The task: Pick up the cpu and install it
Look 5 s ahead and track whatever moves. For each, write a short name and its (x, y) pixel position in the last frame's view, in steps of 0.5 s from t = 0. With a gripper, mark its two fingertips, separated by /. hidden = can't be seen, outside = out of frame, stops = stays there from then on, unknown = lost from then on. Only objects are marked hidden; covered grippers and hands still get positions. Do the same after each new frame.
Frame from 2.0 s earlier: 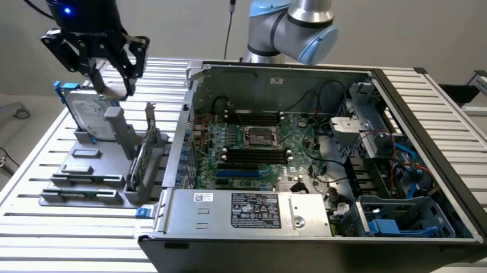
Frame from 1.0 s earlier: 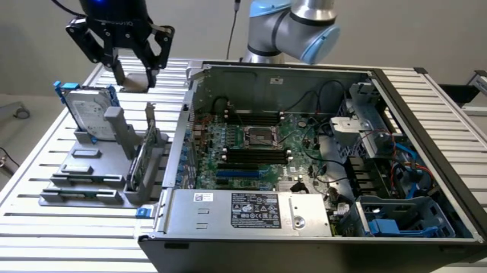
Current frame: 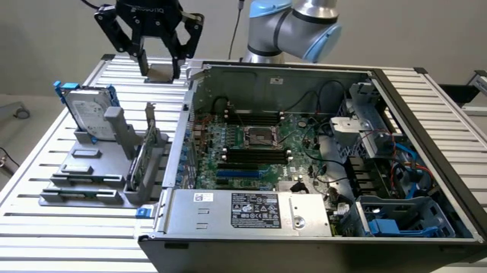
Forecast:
silver CPU chip: (160, 74) (174, 73) (189, 72) (201, 73) (211, 73) (219, 73) (228, 74) (239, 75) (250, 77) (259, 80) (262, 85)
gripper: (176, 75)/(148, 73) (190, 74)/(162, 72) (204, 74)/(176, 72) (217, 75)/(190, 73) (225, 75)/(200, 73) (232, 76)/(207, 74) (240, 76)/(216, 74) (251, 77)/(228, 75) (262, 79)/(239, 78) (269, 83)/(247, 81) (272, 87)/(251, 85)

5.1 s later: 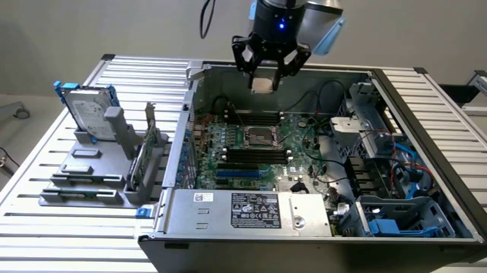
silver CPU chip: (263, 86) (265, 89) (266, 93) (266, 95) (266, 97) (266, 99) stops
gripper: (273, 87)/(251, 86) (276, 91)/(255, 89) (277, 94)/(256, 93) (276, 98)/(255, 96) (275, 100)/(255, 99) stops

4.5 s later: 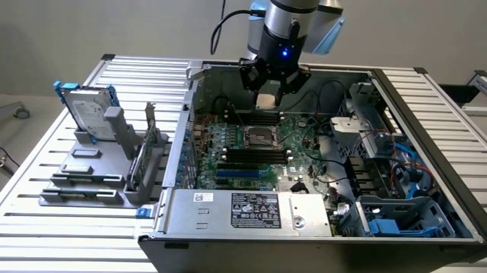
gripper: (276, 103)/(256, 101) (276, 103)/(256, 101) (277, 103)/(257, 100) (278, 104)/(258, 99) (279, 104)/(260, 99) (280, 105)/(261, 98) (281, 105)/(262, 98) (281, 106)/(264, 98) (282, 107)/(265, 98) stops

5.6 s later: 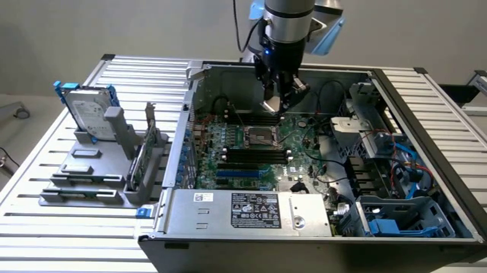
silver CPU chip: (273, 105) (273, 106) (273, 107) (272, 108) (272, 109) (271, 110) (271, 111) (270, 112) (269, 114) (266, 116) (263, 118)
gripper: (282, 111)/(269, 99) (281, 112)/(270, 100) (280, 114)/(270, 101) (279, 115)/(270, 102) (278, 116)/(270, 103) (277, 118)/(271, 104) (275, 119)/(271, 105) (274, 120)/(271, 106) (272, 122)/(270, 108) (268, 124)/(266, 110) (265, 126)/(264, 112)

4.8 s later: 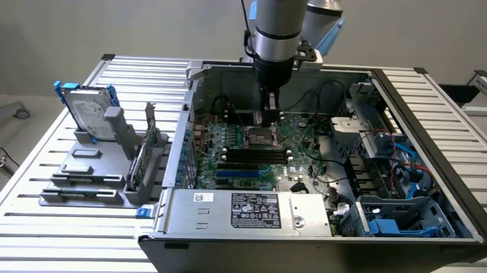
silver CPU chip: (264, 118) (262, 119) (261, 121) (261, 123) (260, 125) (261, 128) (261, 130) stops
gripper: (266, 126)/(264, 111) (263, 128)/(262, 113) (263, 130)/(262, 116) (263, 131)/(262, 117) (262, 134)/(261, 120) (262, 136)/(261, 122) (262, 138)/(261, 124) (262, 138)/(261, 124) stops

